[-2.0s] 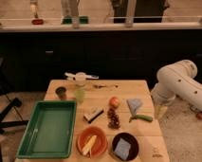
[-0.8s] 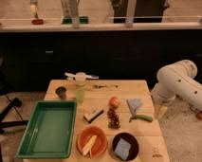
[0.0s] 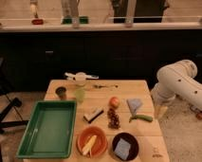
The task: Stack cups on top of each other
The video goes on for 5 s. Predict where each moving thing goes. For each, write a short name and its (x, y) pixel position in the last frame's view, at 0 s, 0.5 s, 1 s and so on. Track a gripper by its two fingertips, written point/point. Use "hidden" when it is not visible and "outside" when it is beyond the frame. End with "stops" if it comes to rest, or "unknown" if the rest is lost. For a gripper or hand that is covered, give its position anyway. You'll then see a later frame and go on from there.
robot's right gripper: (156, 118)/(150, 95) (152, 112)/(140, 92) (151, 111)/(138, 91) (138, 107)/(123, 88) (126, 101)/(108, 87) (126, 101)/(108, 87) (117, 99)/(98, 88) (106, 97)/(85, 91) (104, 98)/(84, 92) (103, 97)/(83, 92) (99, 96)/(80, 92)

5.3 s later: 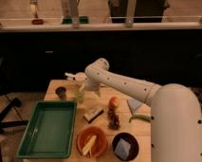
translucent light green cup: (80, 95) (80, 95) (80, 95) (80, 95) (80, 96) (81, 93) (78, 88) (73, 85) (67, 84) (61, 84) (62, 86)
robot's right gripper: (98, 96)/(79, 92) (96, 97)/(77, 94) (95, 97)/(77, 95) (94, 98)/(78, 96) (87, 98)/(83, 97) (86, 95)/(85, 95) (84, 90)/(83, 90) (79, 86)/(78, 86) (70, 84)/(68, 84) (68, 85)/(66, 85) (68, 86)/(67, 86)

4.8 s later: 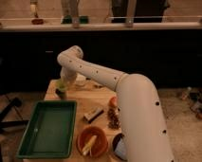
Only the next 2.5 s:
translucent light green cup: (62, 85) (61, 88) (60, 88) (59, 89) (59, 89) (60, 90)
robot's right gripper: (68, 86)/(66, 86) (67, 86)/(66, 86) (65, 87)/(64, 87) (65, 88)/(63, 88) (70, 88)/(59, 89) (74, 87)/(54, 88)

